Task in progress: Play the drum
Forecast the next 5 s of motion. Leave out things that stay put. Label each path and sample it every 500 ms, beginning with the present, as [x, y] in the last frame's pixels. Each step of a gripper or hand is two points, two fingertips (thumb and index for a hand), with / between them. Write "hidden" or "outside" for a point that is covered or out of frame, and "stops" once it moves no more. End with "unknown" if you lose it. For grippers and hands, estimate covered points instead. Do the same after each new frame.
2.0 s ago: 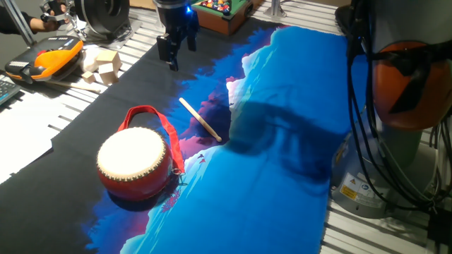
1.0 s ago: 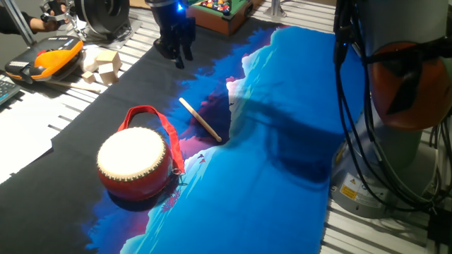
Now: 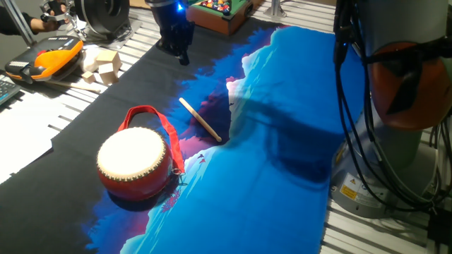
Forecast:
human hand: [56, 23]/[64, 8] [56, 23]/[64, 8] [54, 21]/[64, 7] outside outside outside outside outside [40, 5]/[47, 1] [41, 7]/[49, 1] [42, 9]/[51, 2]
gripper: [185, 62]/[185, 62] [185, 62]/[185, 62] [185, 62]/[185, 62] [185, 62]/[185, 62] [185, 62]/[185, 62] [183, 64]/[185, 62] [177, 74]/[185, 70] [173, 85]/[187, 79] [175, 99]/[188, 92] [177, 103]/[190, 96] [178, 103]/[190, 96]

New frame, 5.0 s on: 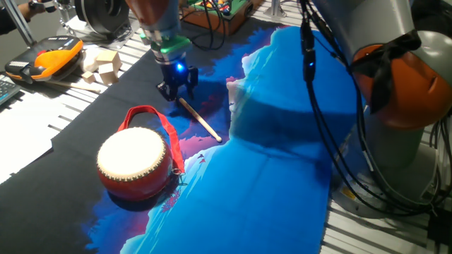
wooden drumstick: [201, 120] [201, 120] [201, 120] [201, 120] [201, 120] [206, 118] [201, 109] [193, 104] [176, 104] [161, 106] [152, 111]
human hand: [42, 9]/[51, 2] [44, 11]/[52, 3] [44, 11]/[52, 3] [44, 12]/[52, 3] [44, 12]/[52, 3] [44, 12]/[49, 5] [37, 2]/[42, 0] outside outside outside outside
gripper: [178, 104]/[190, 97] [178, 104]/[190, 97] [181, 104]/[188, 100] [181, 105]/[188, 101] [181, 106]/[188, 102] [183, 105]/[187, 102] [183, 98]/[186, 96] [178, 89]/[183, 89] [168, 83]/[173, 83] [158, 82]/[164, 83] [153, 87]/[159, 88]

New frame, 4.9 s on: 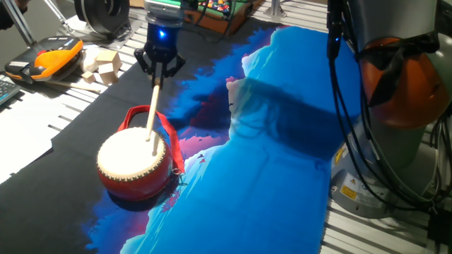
wooden drumstick: [153, 110] [148, 114] [148, 119] [146, 121] [143, 123] [143, 121] [150, 121] [163, 113] [175, 105] [182, 134] [184, 136]
gripper: [154, 86]/[159, 87] [152, 89]/[157, 90] [151, 90]/[156, 91] [149, 93]/[155, 94] [148, 96]/[154, 96] [149, 95]/[154, 96] [149, 95]/[154, 95] [151, 93]/[156, 92] [155, 89]/[160, 87] [152, 90]/[162, 84] [156, 85]/[169, 78]

